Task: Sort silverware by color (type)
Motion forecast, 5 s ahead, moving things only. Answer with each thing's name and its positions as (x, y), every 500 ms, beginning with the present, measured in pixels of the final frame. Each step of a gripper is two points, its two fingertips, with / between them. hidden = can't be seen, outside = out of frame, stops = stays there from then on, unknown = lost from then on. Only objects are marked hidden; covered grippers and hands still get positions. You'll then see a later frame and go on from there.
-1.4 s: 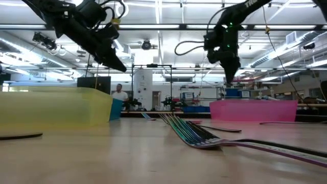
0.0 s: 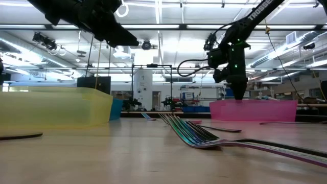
iridescent rainbow fork: (240, 143) (240, 143) (240, 143) (240, 143) (240, 143) (240, 143) (240, 144) (234, 121) (224, 81) (197, 59) (165, 42)
robot's left gripper: (138, 42)/(136, 38) (151, 43)/(147, 40) (191, 29)/(183, 25) (231, 38)/(217, 32) (253, 75)/(236, 75) (259, 122)/(242, 130) (254, 143)/(245, 150) (241, 151)/(240, 151) (224, 83)/(223, 82) (186, 39)/(185, 38) (150, 33)/(150, 33)
robot's right gripper: (239, 104)/(240, 103) (236, 92)/(238, 93) (227, 86)/(230, 87) (224, 85)/(228, 86) (219, 84)/(223, 85) (217, 84)/(222, 85) (217, 84)/(221, 85) (217, 84)/(221, 85) (216, 84)/(220, 85) (218, 84)/(220, 85) (221, 84)/(222, 85)

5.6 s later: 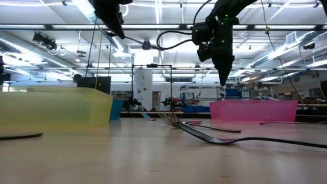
iridescent rainbow fork: (130, 39) (101, 57) (82, 80) (76, 83) hidden hidden hidden hidden hidden hidden hidden
pink-handled fork: (180, 121) (180, 121) (180, 121) (180, 121) (180, 121) (180, 121) (180, 121) (180, 121) (180, 122) (181, 117) (192, 88)
robot's left gripper: (122, 38)/(121, 37) (96, 58)/(96, 58) (80, 80)/(80, 80) (75, 84)/(75, 84) (77, 84)/(77, 84) (74, 95)/(75, 95) (96, 81)/(97, 81) (104, 78)/(105, 77) (106, 77)/(107, 76) stops
robot's right gripper: (223, 84)/(223, 85) (222, 84)/(222, 85) (227, 84)/(227, 85) (239, 74)/(240, 76) (218, 76)/(216, 79) (213, 87)/(209, 91) (197, 94)/(191, 97) (193, 113)/(185, 112) (198, 124)/(189, 123) (199, 125)/(195, 125) (198, 83)/(196, 84)

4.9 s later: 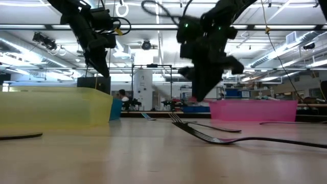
pink-handled fork: (187, 98) (205, 60) (222, 76) (236, 97) (244, 104) hidden hidden hidden hidden hidden hidden
robot's left gripper: (107, 77)/(108, 76) (107, 77)/(108, 76) (113, 74)/(114, 73) (129, 64)/(129, 63) (130, 70)/(130, 69) (144, 74)/(144, 74) (154, 78)/(153, 79) (167, 87)/(165, 88) (167, 104)/(165, 105) (164, 115)/(162, 116) (162, 118)/(161, 118)
robot's right gripper: (199, 99)/(196, 99) (213, 62)/(212, 62) (226, 77)/(225, 77) (240, 95)/(240, 96) (249, 104)/(249, 104) (252, 108)/(253, 108) (254, 100)/(256, 101) (246, 79)/(247, 80) (243, 67)/(244, 68) (239, 64)/(240, 66) (239, 64)/(239, 66)

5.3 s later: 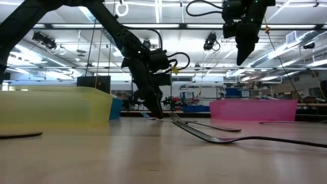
blue metallic fork: (166, 119) (166, 119) (161, 107) (138, 71) (99, 71) (78, 88) (78, 92) hidden hidden hidden hidden
robot's left gripper: (162, 119)/(161, 120) (159, 121)/(159, 121) (155, 105)/(155, 105) (133, 66)/(133, 66) (91, 73)/(91, 73) (77, 88)/(77, 88) (76, 96)/(76, 96) (75, 99)/(76, 98) (104, 75)/(105, 74) (113, 63)/(113, 61) (113, 61)/(112, 58)
robot's right gripper: (238, 63)/(239, 65) (239, 63)/(239, 66) (239, 64)/(239, 66) (238, 62)/(238, 65) (244, 57)/(243, 61) (248, 50)/(248, 54) (243, 57)/(243, 60) (234, 58)/(235, 63) (202, 48)/(204, 55) (193, 85)/(198, 90) (195, 118)/(202, 121)

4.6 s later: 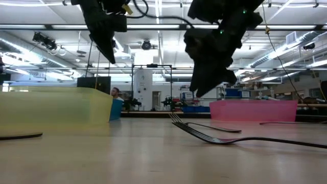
silver fork: (203, 125) (203, 125) (208, 125) (216, 124) (221, 121) (223, 82) (238, 82) (246, 98) hidden hidden hidden
robot's left gripper: (114, 63)/(113, 60) (113, 61)/(112, 58) (114, 60)/(113, 58) (115, 60)/(113, 58) (114, 60)/(113, 58) (110, 61)/(109, 59) (117, 56)/(114, 54) (124, 49)/(121, 45) (130, 50)/(127, 47) (119, 50)/(118, 44) (85, 43)/(84, 36)
robot's right gripper: (194, 92)/(200, 97) (193, 118)/(199, 121) (196, 125)/(203, 126) (207, 127)/(211, 127) (209, 124)/(209, 124) (210, 78)/(210, 78) (233, 78)/(233, 78) (243, 102)/(243, 102) (245, 108)/(246, 107) (243, 98)/(244, 97) (241, 82)/(243, 81)

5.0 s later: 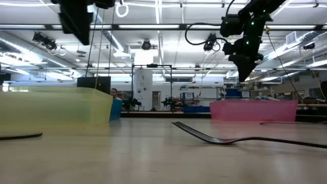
black fork: (18, 137) (18, 137) (18, 137) (19, 138) (19, 138) (24, 91) (38, 57) (53, 66) (51, 88) hidden hidden
robot's left gripper: (85, 43)/(84, 36) (35, 63)/(34, 58) outside outside outside outside (40, 59)/(40, 59) (71, 70)/(71, 70) (57, 92)/(57, 92) (60, 107)/(60, 107) (73, 107)/(72, 107)
robot's right gripper: (241, 82)/(243, 81) (238, 80)/(240, 79) (237, 79)/(239, 79) (237, 79)/(239, 79) (237, 79)/(239, 79) (237, 79)/(239, 79) (239, 79)/(241, 79) (247, 72)/(247, 74) (255, 55)/(255, 57) (266, 50)/(266, 53) (296, 70)/(296, 72)

